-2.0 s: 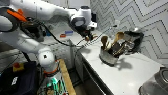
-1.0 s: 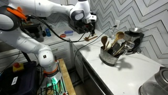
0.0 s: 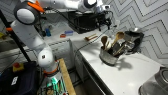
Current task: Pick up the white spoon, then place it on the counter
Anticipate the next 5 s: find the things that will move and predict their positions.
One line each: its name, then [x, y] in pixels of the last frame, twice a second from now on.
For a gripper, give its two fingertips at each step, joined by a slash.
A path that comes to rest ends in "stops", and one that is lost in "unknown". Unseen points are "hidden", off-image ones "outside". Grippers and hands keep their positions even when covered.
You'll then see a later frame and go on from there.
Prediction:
white spoon: [108, 48] [108, 48] [108, 48] [108, 48] [108, 48] [107, 48] [107, 48] [107, 47] [109, 44] [111, 40] [112, 37]
dark wooden spoon: [104, 44] [104, 44] [104, 44] [104, 44] [104, 44] [103, 42] [102, 40] [103, 40] [102, 41] stops
gripper: [109, 30]/[101, 31] [111, 32]/[103, 33] [113, 37]/[105, 37] [113, 42]/[106, 41] [113, 45]/[107, 44] [111, 46]/[110, 46] [112, 46]/[111, 46] [112, 45]/[112, 45] [115, 42]/[115, 42] [118, 36]/[117, 37] [118, 33]/[117, 33]

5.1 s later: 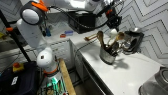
white spoon: [112, 36] [113, 35] [112, 42] [112, 44] [111, 50] [109, 62] [108, 68] [107, 69] [108, 70] [108, 71] [108, 71]
gripper: [119, 32]/[118, 32] [120, 32]/[119, 32] [121, 39]/[120, 39] [121, 45]/[120, 44] [120, 47]/[119, 47] [118, 62]/[117, 61] [116, 70]/[115, 70] [114, 73]/[113, 72] [114, 74]/[113, 74] [118, 78]/[114, 72] [123, 80]/[114, 70]

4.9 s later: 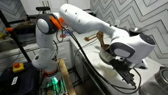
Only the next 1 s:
gripper: [122, 80]/[114, 70] [123, 76]/[112, 66] [119, 67]/[108, 58]

